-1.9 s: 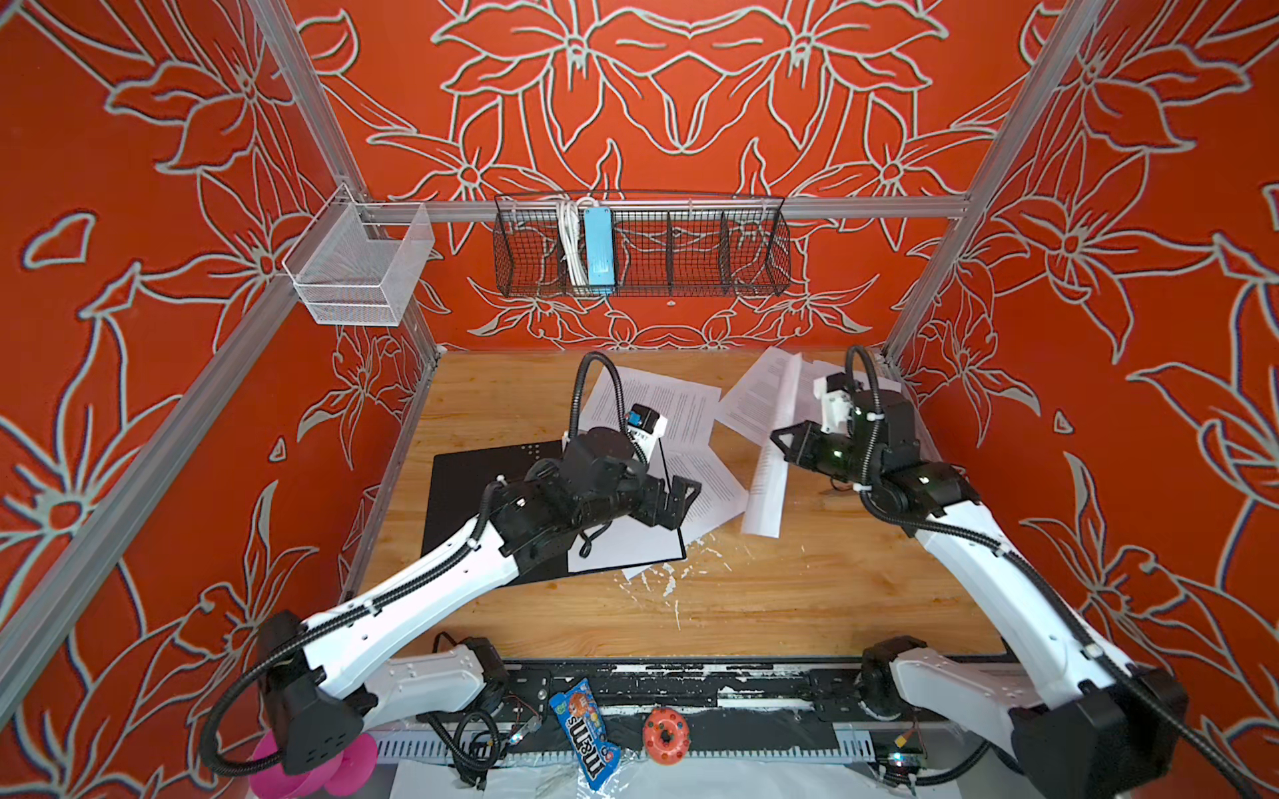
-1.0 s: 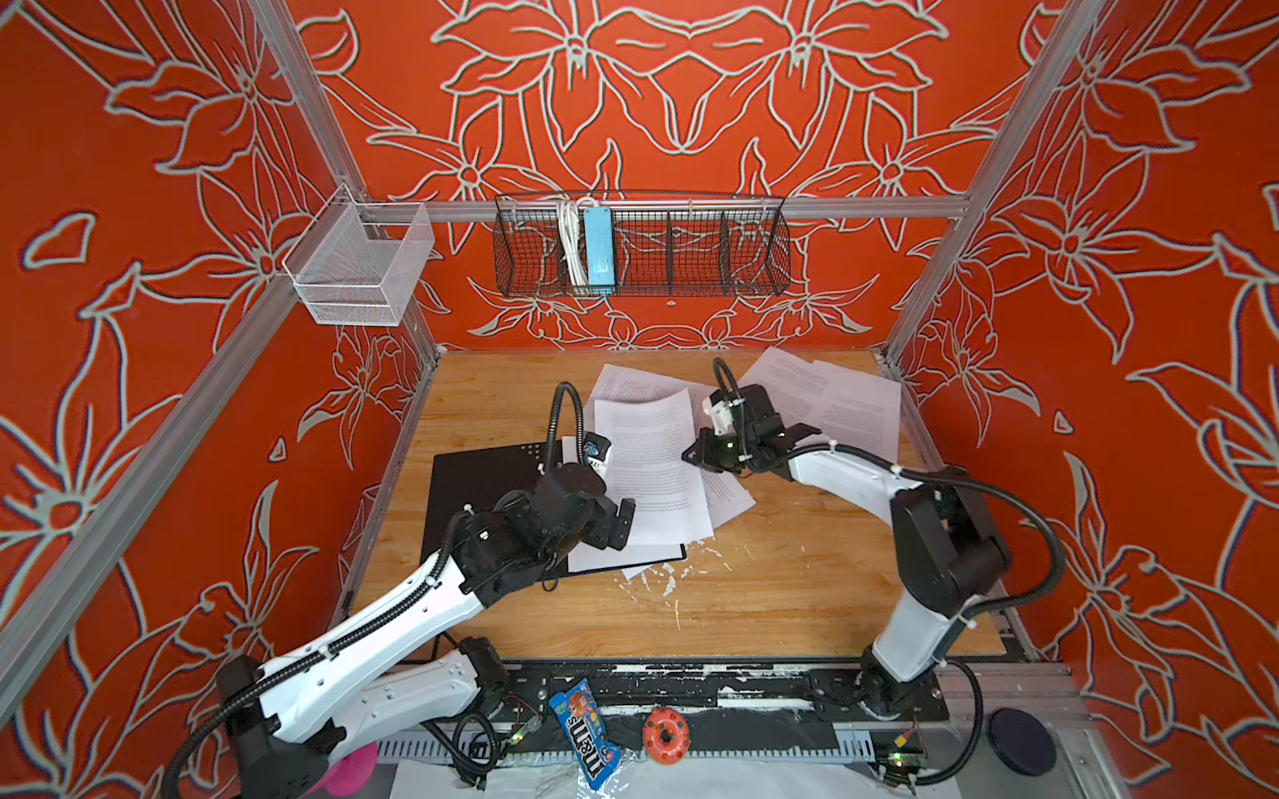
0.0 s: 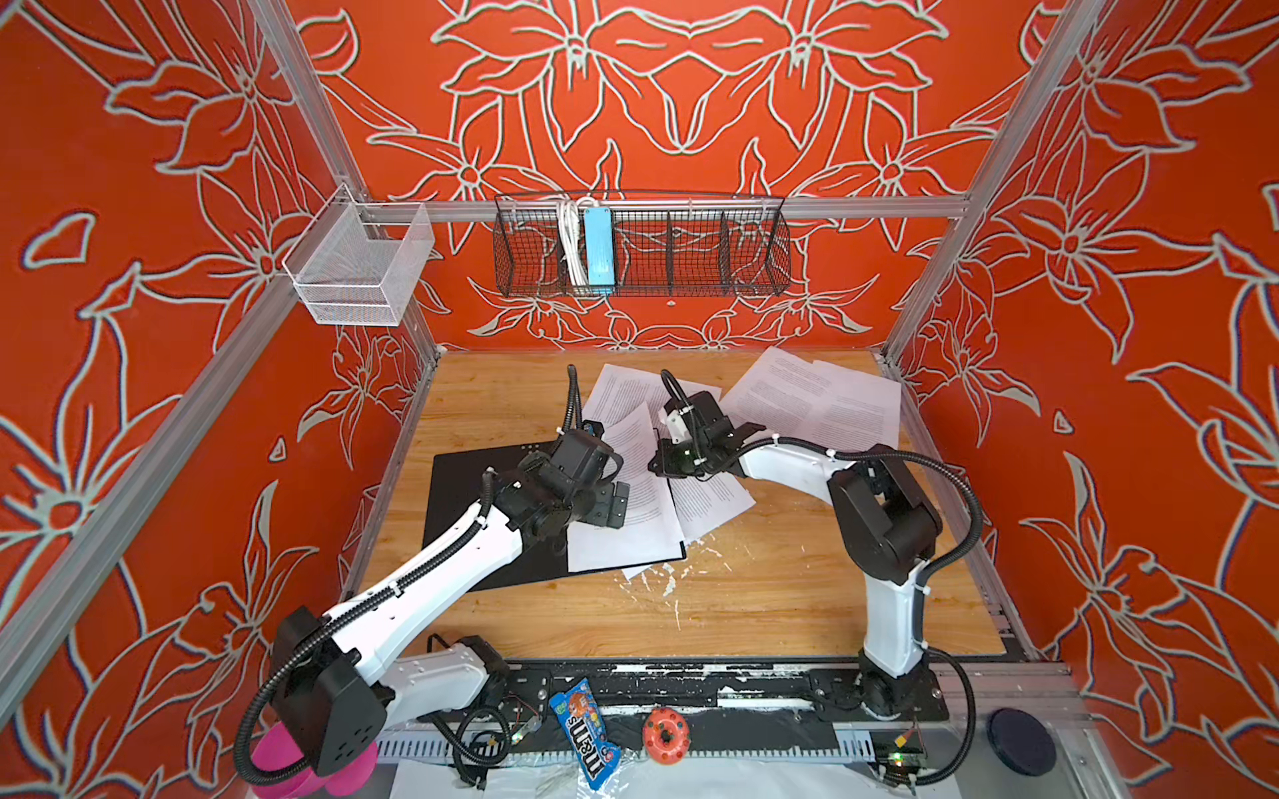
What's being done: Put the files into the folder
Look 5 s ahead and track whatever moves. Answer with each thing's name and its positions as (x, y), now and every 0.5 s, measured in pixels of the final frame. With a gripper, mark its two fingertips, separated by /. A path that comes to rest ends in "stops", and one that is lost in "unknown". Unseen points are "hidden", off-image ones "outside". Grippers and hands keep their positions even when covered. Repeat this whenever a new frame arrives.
robot's right gripper: (649, 467)/(649, 467) (644, 473)/(645, 473) (643, 475)/(644, 475) (641, 478)/(642, 479) (640, 479)/(645, 479) (644, 480)/(680, 479) (695, 437)/(725, 447) (686, 431)/(711, 445) (679, 420)/(700, 434) (672, 411)/(688, 423) (676, 419)/(690, 430)

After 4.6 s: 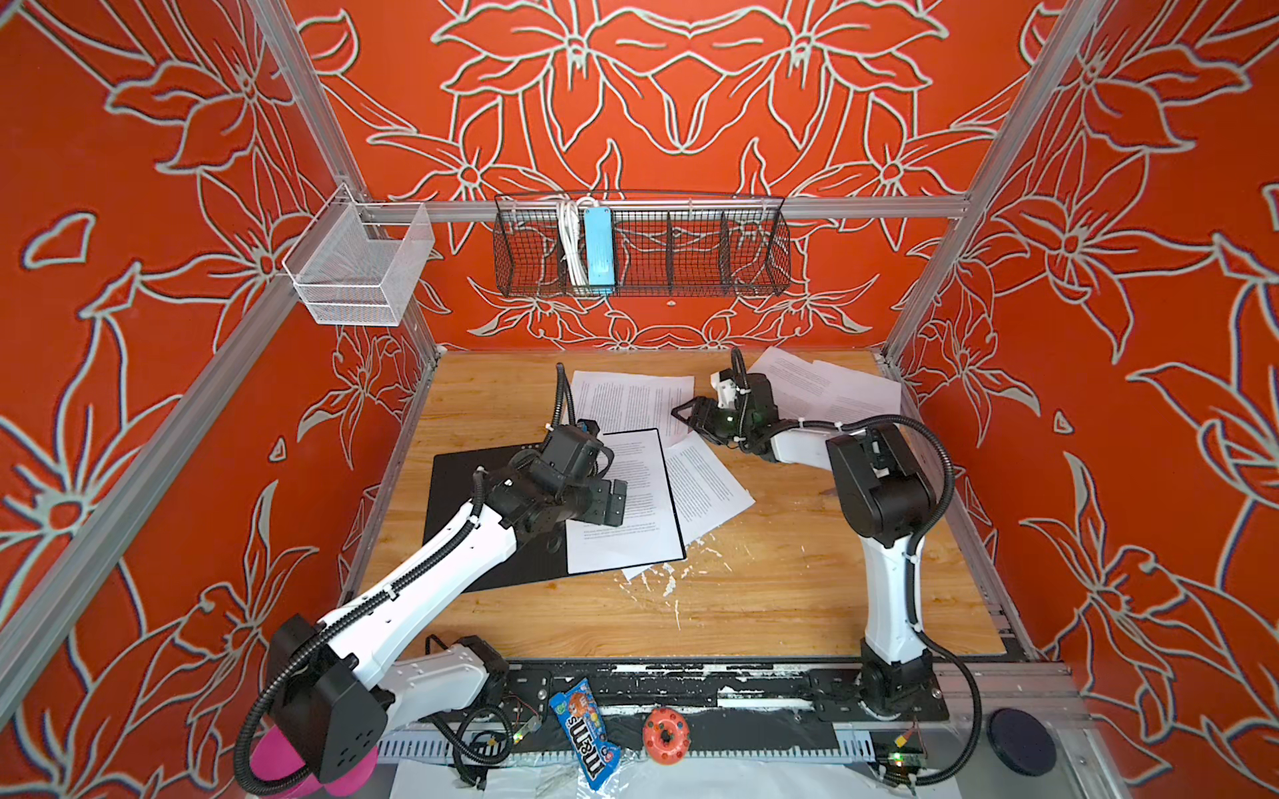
printed paper sheet: (632, 405) (630, 405) (623, 404) (621, 403) (620, 403) (697, 371) (738, 416) (755, 435) (760, 439) (753, 433) (692, 424)
robot's left gripper: (572, 488)/(623, 497) (572, 488)/(623, 496) (572, 487)/(623, 496) (571, 486)/(623, 495) (571, 484)/(623, 493) (575, 482)/(626, 491) (640, 512)/(680, 501) (723, 511)/(751, 482) (747, 489)/(757, 470) (745, 448)/(746, 447) (666, 424)/(667, 423)
robot's right gripper: (672, 412)/(688, 423) (676, 421)/(689, 430) (670, 416)/(681, 424) (666, 421)/(675, 426) (671, 426)/(672, 426) (732, 381)/(732, 382) (782, 453)/(783, 454) (793, 473)/(793, 474) (798, 478)/(799, 478) (781, 463)/(815, 492) (771, 463)/(811, 477)

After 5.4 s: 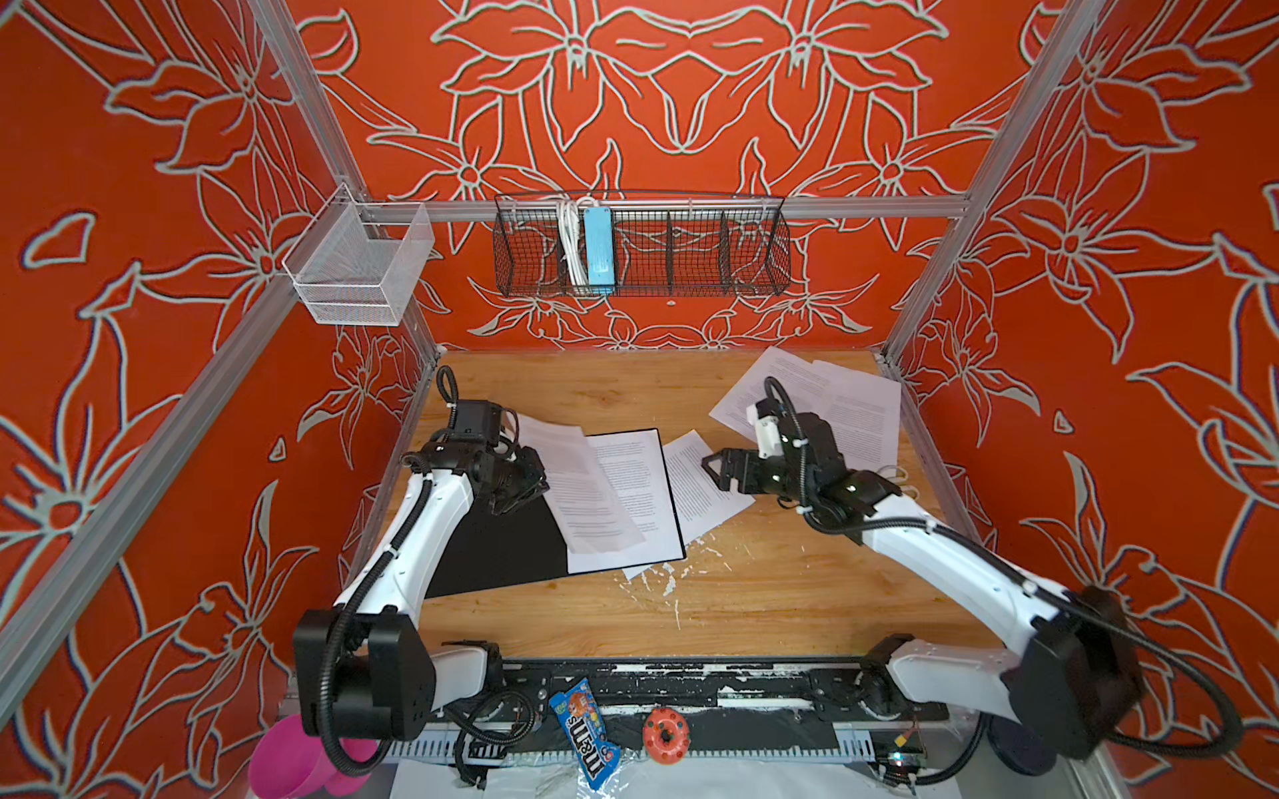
printed paper sheet: (574, 481) (567, 496) (566, 499) (568, 499) (571, 496) (591, 489) (648, 483) (631, 490) (623, 494) stops
robot's left gripper: (547, 487)/(549, 486) (515, 509)/(516, 508) (518, 517)/(520, 516) (520, 516)/(521, 516) (522, 515)/(523, 514) (492, 496)/(537, 471) (550, 471)/(580, 454) (562, 478)/(591, 461) stops
robot's right gripper: (703, 462)/(741, 464) (618, 454)/(652, 450) (588, 473)/(618, 468) (573, 478)/(591, 476) (578, 481)/(579, 481) (613, 451)/(614, 451) (669, 465)/(669, 465) (652, 468)/(652, 468) (645, 474)/(646, 474) stops

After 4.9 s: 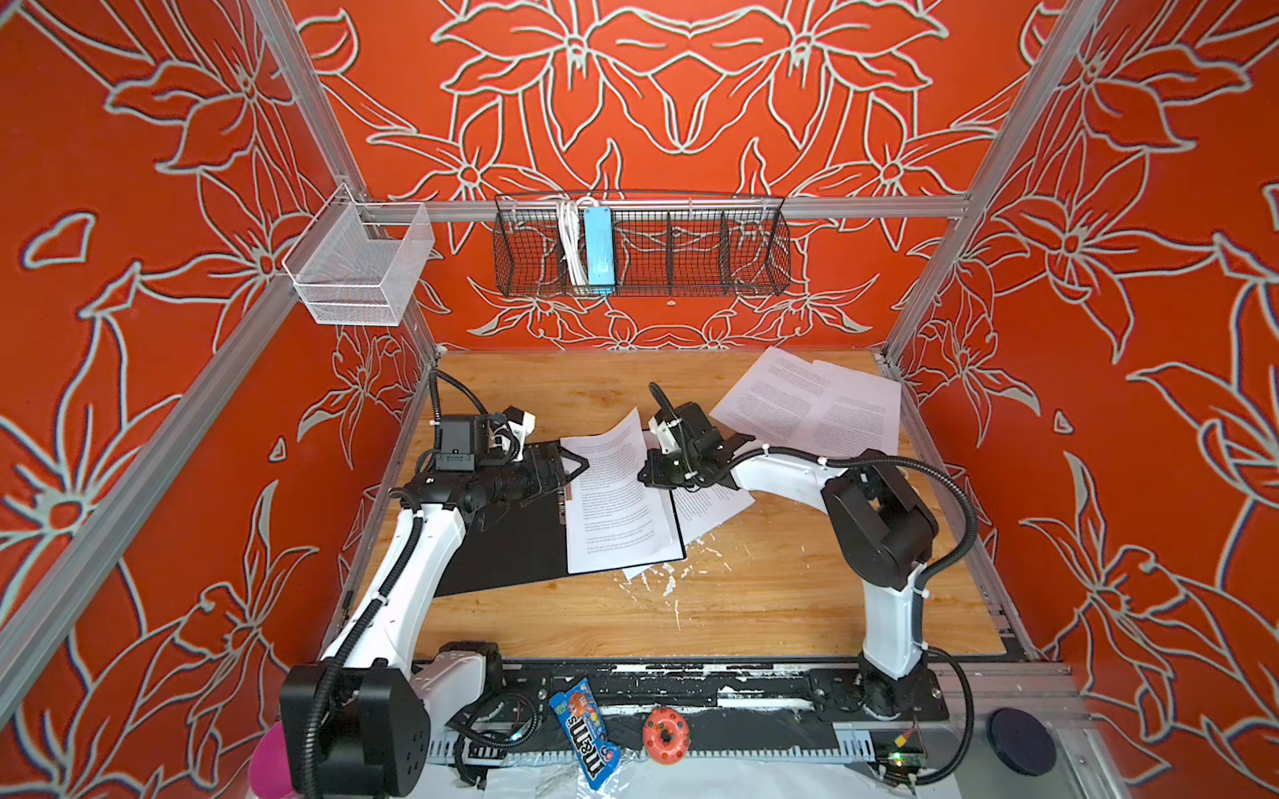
printed paper sheet: (665, 499) (665, 499) (665, 499) (665, 499) (665, 499) (665, 499) (665, 499) (665, 499) (665, 499) (668, 499) (704, 478)
robot's left gripper: (555, 481)/(587, 464) (555, 481)/(587, 464) (555, 481)/(587, 464) (554, 482)/(586, 465) (578, 488)/(614, 477) (678, 481)/(718, 472) (693, 475)/(732, 463) (687, 479)/(725, 466) (687, 479)/(725, 466) (689, 479)/(727, 464) (700, 419)/(737, 405)
robot's right gripper: (638, 478)/(639, 478) (636, 479)/(637, 479) (633, 480)/(639, 480) (628, 481)/(662, 482) (709, 461)/(751, 468) (735, 480)/(769, 497) (732, 483)/(761, 503) (720, 479)/(747, 499) (700, 489)/(720, 506) (697, 507)/(702, 510) (731, 489)/(731, 489)

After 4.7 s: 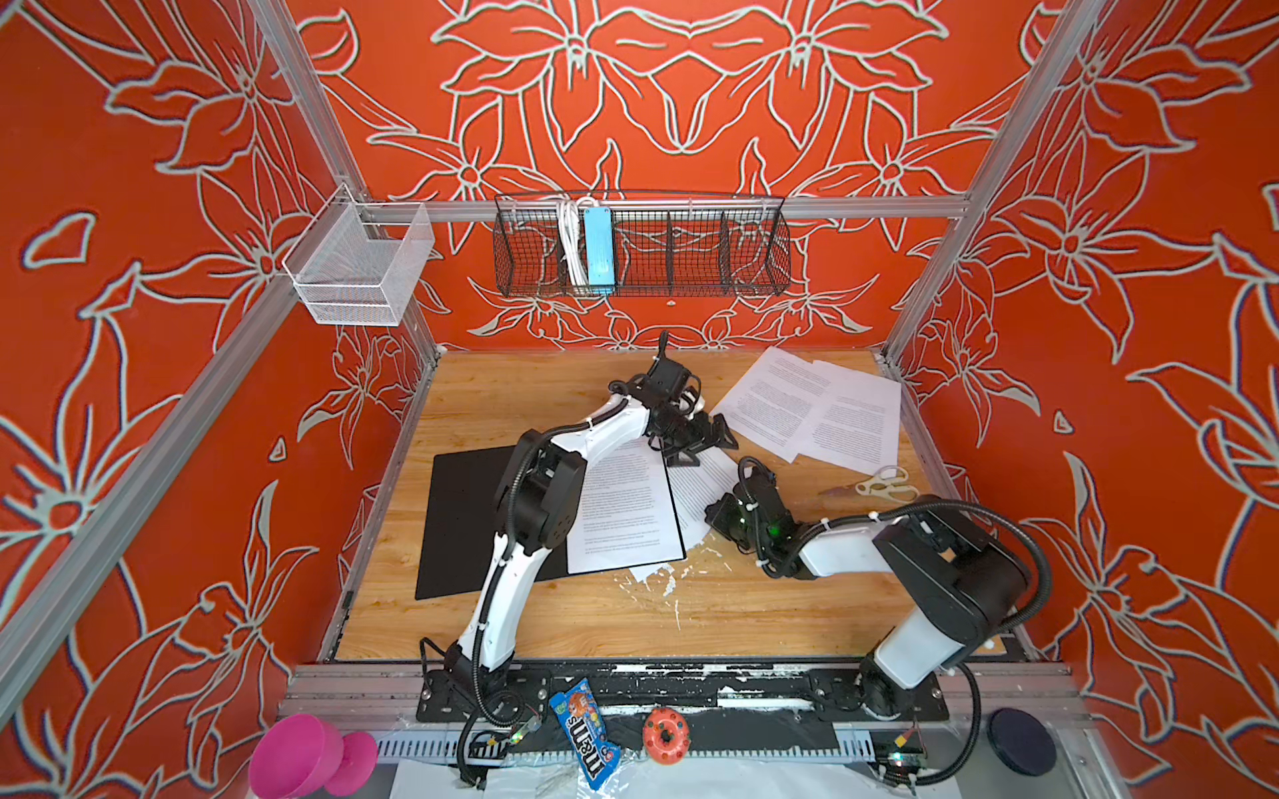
printed paper sheet: (669, 499) (727, 463) (702, 430) (657, 444) (641, 463) (635, 490) (623, 497) stops
robot's left gripper: (701, 461)/(738, 445) (663, 426)/(704, 421) (562, 467)/(614, 475) (538, 459)/(594, 466) (550, 464)/(603, 472) (568, 468)/(619, 479) stops
robot's right gripper: (708, 508)/(708, 509) (756, 463)/(756, 463) (711, 416)/(712, 416) (652, 433)/(653, 433) (676, 455)/(676, 455) (656, 454)/(656, 454) (641, 467)/(641, 466) stops

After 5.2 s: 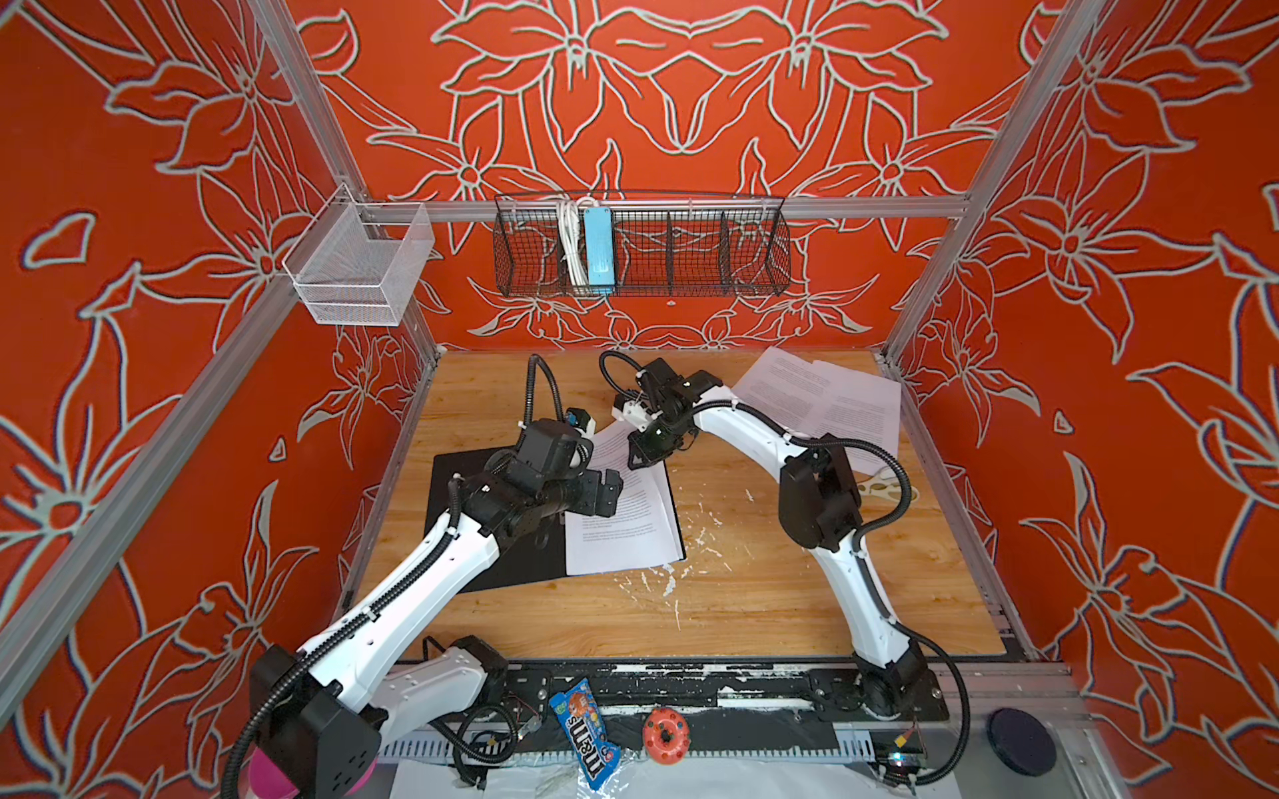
printed paper sheet: (777, 401) (777, 401) (777, 401) (777, 401) (777, 401) (777, 401) (777, 401) (777, 403) (776, 420) (777, 429) (779, 431)
robot's left gripper: (570, 474)/(621, 484) (571, 475)/(621, 484) (572, 475)/(622, 484) (572, 476)/(622, 485) (573, 476)/(623, 485) (573, 475)/(623, 484) (576, 476)/(626, 485) (579, 477)/(627, 486) (580, 476)/(628, 485) (589, 476)/(635, 483) (618, 481)/(657, 483)
robot's right gripper: (629, 467)/(635, 464) (626, 466)/(636, 461) (625, 465)/(635, 460) (624, 462)/(633, 458) (625, 460)/(647, 450) (685, 433)/(724, 427) (721, 397)/(760, 401) (710, 412)/(746, 418) (722, 450)/(759, 459) (758, 470)/(796, 487) (731, 410)/(767, 424)

